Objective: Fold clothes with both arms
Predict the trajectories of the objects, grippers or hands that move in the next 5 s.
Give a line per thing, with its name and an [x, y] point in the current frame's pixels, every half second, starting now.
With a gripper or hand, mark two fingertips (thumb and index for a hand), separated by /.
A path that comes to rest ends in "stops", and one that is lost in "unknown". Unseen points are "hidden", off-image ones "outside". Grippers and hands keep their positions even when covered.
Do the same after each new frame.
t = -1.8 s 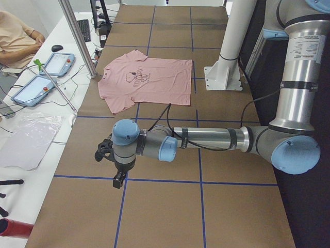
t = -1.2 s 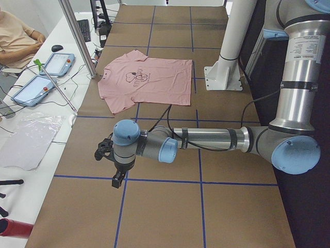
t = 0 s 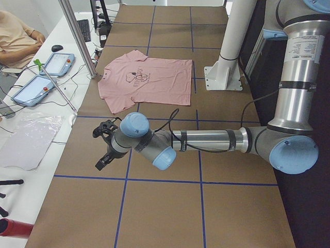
robot's left gripper: [102, 168]/[116, 154] [84, 148]/[101, 138] [86, 133]/[101, 122] [92, 127]/[105, 115] stops
robot's right gripper: [154, 3]/outside [150, 2]/outside [141, 6]/[140, 2] [132, 27]/[133, 22] [132, 42]/[133, 38] [134, 48]/[135, 44] [134, 49]/[135, 46] [134, 51]/[135, 48] [135, 52]/[136, 49] stops

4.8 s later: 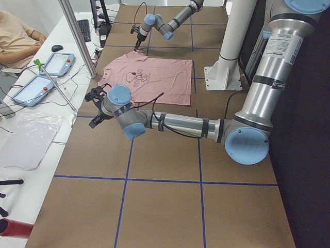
robot's left gripper: [94, 125]/[107, 114] [94, 125]/[107, 114] [94, 125]/[107, 114] [94, 125]/[107, 114] [94, 125]/[107, 114] [95, 126]/[108, 115] [95, 126]/[108, 115] [96, 124]/[108, 112] [102, 112]/[110, 100] [107, 108]/[110, 100] [108, 112]/[110, 106]
robot's right gripper: [135, 52]/[136, 50] [134, 51]/[134, 51] [131, 56]/[131, 55] [132, 61]/[132, 61] [132, 62]/[132, 62] [130, 62]/[130, 62] [129, 63]/[130, 60] [125, 57]/[127, 50] [127, 35]/[128, 30] [130, 31]/[129, 26] [130, 31]/[130, 26]

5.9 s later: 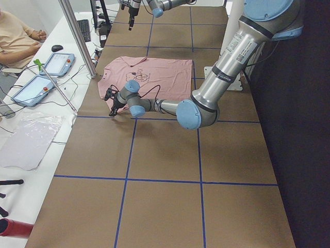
hand on the right: [39, 35]/[41, 39] [41, 36]/[43, 39] [38, 35]/[39, 38] [35, 33]/[35, 37] [32, 32]/[31, 35] [32, 33]/[31, 36] [32, 33]/[31, 36] [31, 33]/[31, 37] [30, 33]/[32, 37] [33, 35]/[36, 40] [33, 36]/[36, 40]
robot's left gripper: [111, 115]/[113, 110] [112, 114]/[114, 110] [113, 114]/[114, 110] [115, 111]/[115, 111] [116, 100]/[116, 100] [118, 87]/[118, 87] [119, 83]/[119, 82] [124, 79]/[128, 71] [138, 78]/[143, 68] [159, 87]/[162, 76] [177, 99]/[178, 90]
robot's right gripper: [130, 32]/[130, 26] [130, 32]/[130, 26] [130, 32]/[130, 26] [130, 32]/[130, 26] [130, 31]/[130, 26] [131, 31]/[130, 26] [131, 31]/[130, 26] [134, 33]/[134, 28] [157, 44]/[158, 39] [181, 52]/[183, 47] [185, 53]/[187, 49]

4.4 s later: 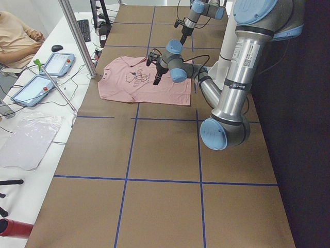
hand on the left: [38, 43]/[42, 43] [37, 42]/[42, 42] [36, 41]/[42, 41] [36, 40]/[42, 40] [35, 39]/[40, 39] stops
robot's left gripper: [154, 84]/[158, 74] [174, 97]/[176, 87] [184, 104]/[184, 96] [186, 106]/[187, 101] [187, 106]/[188, 102] [188, 103]/[188, 102] [188, 100]/[188, 100] stops
robot's right gripper: [178, 51]/[180, 46] [185, 53]/[187, 49] [185, 54]/[187, 49] [185, 54]/[187, 49] [185, 54]/[187, 49] [185, 54]/[187, 49] [186, 57]/[187, 52] [189, 60]/[190, 56] [190, 61]/[190, 58] stops

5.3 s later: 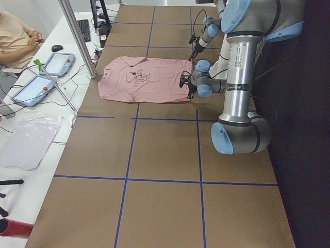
pink printed T-shirt: [146, 81] [146, 79] [146, 78] [146, 76] [147, 77] [145, 78] [141, 80] [138, 81] stops
hand on the left: [34, 37]/[39, 39] [34, 38]/[38, 39] [34, 38]/[38, 39] [34, 39]/[38, 40] [29, 36]/[33, 36] [25, 34]/[29, 34] [24, 35]/[28, 34] [22, 34]/[26, 33] stops
hand on the right: [36, 36]/[39, 41] [35, 36]/[37, 40] [34, 35]/[36, 39] [34, 35]/[35, 38] [30, 32]/[30, 35] [27, 31]/[26, 33] [25, 30]/[22, 33] [23, 29]/[19, 32] stops
robot's left gripper: [188, 98]/[188, 98] [188, 97]/[188, 97] [189, 93]/[189, 93] [190, 71]/[190, 71] [183, 60]/[183, 59] [154, 67]/[154, 67] [126, 81]/[126, 81] [113, 91]/[113, 91] [114, 96]/[116, 92] [127, 98]/[132, 89] [148, 100]/[150, 93]
robot's right gripper: [190, 61]/[190, 60] [190, 61]/[190, 61] [189, 58]/[189, 58] [189, 42]/[189, 41] [188, 29]/[188, 29] [163, 33]/[163, 32] [137, 44]/[137, 44] [128, 50]/[128, 50] [128, 54]/[129, 53] [132, 52]/[133, 45] [133, 50]/[134, 44]

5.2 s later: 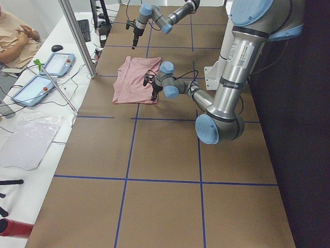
pink printed T-shirt: [137, 81] [137, 81] [137, 82] [131, 87] [126, 92] [123, 94] stops
hand on the left: [20, 34]/[24, 33] [20, 34]/[24, 33] [21, 34]/[25, 33] [21, 33]/[26, 34] [21, 31]/[27, 34] [22, 31]/[28, 35] [23, 32]/[30, 36] [25, 34]/[31, 38] [28, 34]/[35, 38] [30, 34]/[38, 38] [31, 35]/[38, 40]
hand on the right: [21, 27]/[16, 30] [22, 28]/[17, 31] [22, 28]/[18, 31] [22, 28]/[19, 30] [22, 28]/[19, 29] [22, 29]/[20, 30] [23, 29]/[21, 31] [24, 29]/[21, 32] [23, 30]/[19, 33] [22, 31]/[18, 34] [22, 32]/[20, 37]
robot's left gripper: [152, 100]/[153, 94] [154, 102]/[156, 96] [155, 100]/[155, 100] [139, 109]/[139, 109] [109, 113]/[109, 113] [94, 114]/[95, 112] [91, 114]/[99, 106] [93, 113]/[101, 104] [95, 113]/[103, 104] stops
robot's right gripper: [133, 50]/[134, 44] [133, 50]/[134, 44] [134, 50]/[134, 44] [134, 50]/[135, 44] [134, 50]/[135, 44] [134, 50]/[135, 44] [132, 59]/[134, 53] [134, 74]/[136, 70] [137, 78]/[138, 74] stops

